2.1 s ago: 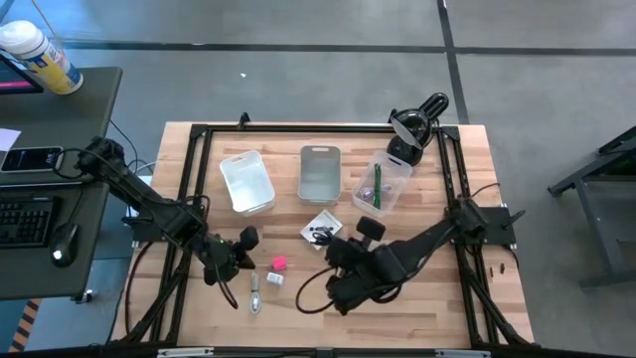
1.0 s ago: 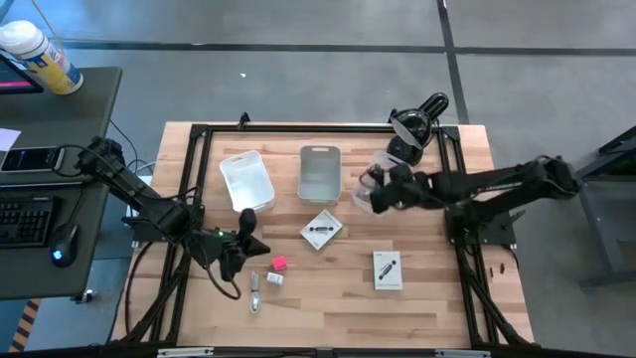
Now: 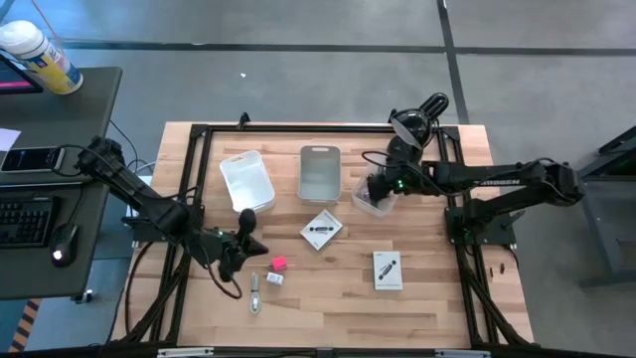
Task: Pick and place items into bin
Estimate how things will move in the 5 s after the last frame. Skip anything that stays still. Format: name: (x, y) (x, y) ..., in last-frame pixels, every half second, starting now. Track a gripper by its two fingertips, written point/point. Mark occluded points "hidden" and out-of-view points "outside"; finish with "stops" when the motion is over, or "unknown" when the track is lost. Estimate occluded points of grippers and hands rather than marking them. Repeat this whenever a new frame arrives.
white bundled cable: (254, 292) (254, 292) (254, 292) (254, 292) (255, 292) (257, 292) (257, 292) (257, 292) (254, 293) (291, 287) (328, 281)
robot's left gripper: (268, 252)/(268, 252) (238, 284)/(238, 284) (252, 298)/(251, 298) (258, 294)/(248, 295) (262, 292)/(255, 294) (261, 292)/(259, 293) (262, 291)/(256, 293) (258, 293)/(257, 294) (258, 293)/(258, 293) (303, 274)/(302, 274) (332, 275)/(332, 275)
robot's right gripper: (371, 183)/(381, 179) (359, 203)/(365, 194) (364, 224)/(367, 215) (364, 224)/(368, 215) (362, 225)/(366, 216) (363, 225)/(366, 217) (363, 225)/(366, 217) (363, 225)/(366, 217) (363, 225)/(367, 217) (364, 228)/(367, 220) (368, 239)/(371, 230)

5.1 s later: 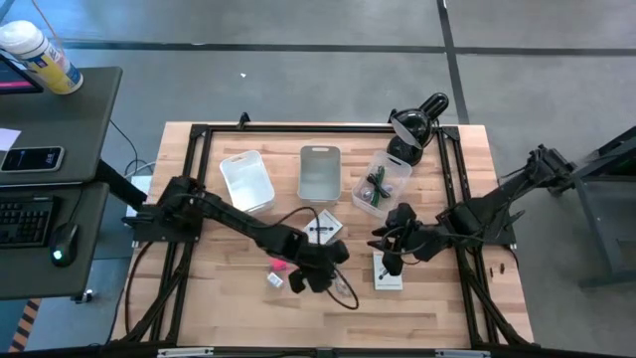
robot's left gripper: (335, 277)/(334, 277) (333, 276)/(324, 280) (306, 268)/(296, 274) (282, 247)/(274, 253) (270, 232)/(265, 239) (270, 227)/(265, 234) (272, 227)/(268, 235) (272, 227)/(267, 234) (273, 225)/(268, 233) stops
robot's right gripper: (368, 243)/(371, 234) (373, 256)/(377, 248) (349, 274)/(353, 267) (344, 281)/(347, 273) (341, 282)/(348, 270) (342, 288)/(348, 276) (344, 285)/(348, 277) (343, 278)/(343, 276) (354, 253)/(355, 251) (382, 206)/(384, 204) (385, 188)/(387, 187)

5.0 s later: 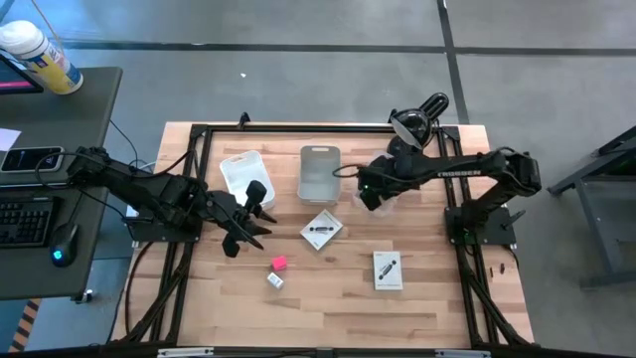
robot's left gripper: (276, 223)/(272, 231) (276, 221)/(272, 229) (276, 221)/(272, 229) (277, 217)/(274, 226) (279, 245)/(277, 253) (275, 254)/(272, 263) (275, 260)/(271, 268) (280, 261)/(277, 269) (281, 258)/(279, 268) (282, 256)/(279, 273) (281, 259)/(279, 268)
robot's right gripper: (385, 188)/(387, 187) (382, 188)/(388, 185) (366, 190)/(376, 182) (371, 197)/(377, 188) (373, 214)/(374, 201) (361, 226)/(362, 216) stops

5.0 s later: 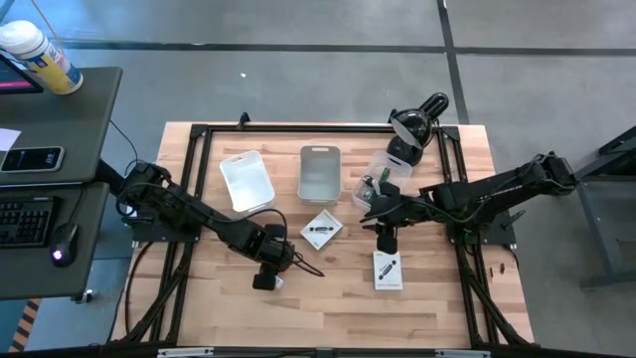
robot's left gripper: (281, 259)/(279, 268) (282, 254)/(280, 267) (281, 255)/(278, 269) (280, 255)/(278, 264) (282, 252)/(280, 260) (270, 221)/(270, 229) (252, 185)/(253, 193) (249, 166)/(249, 174) (247, 168)/(247, 179) (252, 174)/(251, 185) (266, 202)/(263, 210)

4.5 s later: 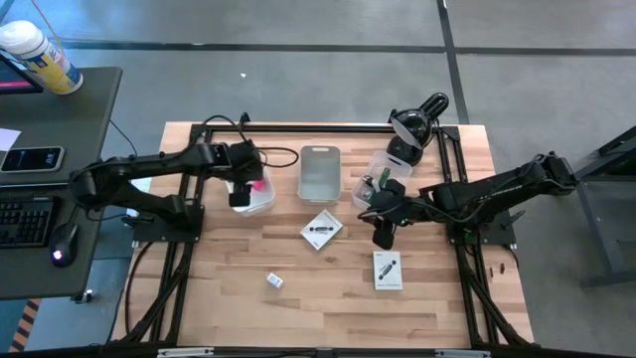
robot's left gripper: (252, 174)/(251, 185) (266, 202)/(263, 210) (270, 248)/(264, 256) (275, 276)/(268, 283) (280, 281)/(273, 288) (280, 280)/(273, 286) (280, 281)/(273, 287) (280, 282)/(275, 287) (283, 272)/(278, 277) (286, 234)/(281, 239) (266, 190)/(262, 196)

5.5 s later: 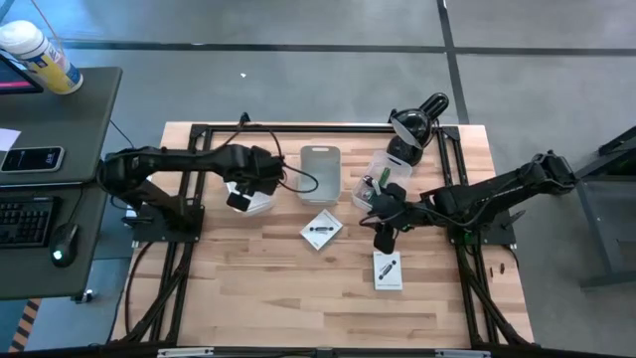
robot's left gripper: (254, 179)/(252, 185) (252, 175)/(251, 181) (250, 170)/(248, 178) (250, 170)/(246, 181) (291, 182)/(287, 193) (338, 230)/(331, 239) (350, 249)/(343, 256) (367, 257)/(359, 263) (372, 261)/(364, 266) stops
robot's right gripper: (364, 224)/(366, 215) (364, 222)/(366, 214) (364, 222)/(366, 213) (371, 229)/(373, 221) (397, 256)/(399, 247) (402, 276)/(405, 270) (401, 283)/(405, 279) (405, 275)/(410, 270) (399, 271)/(404, 267) stops

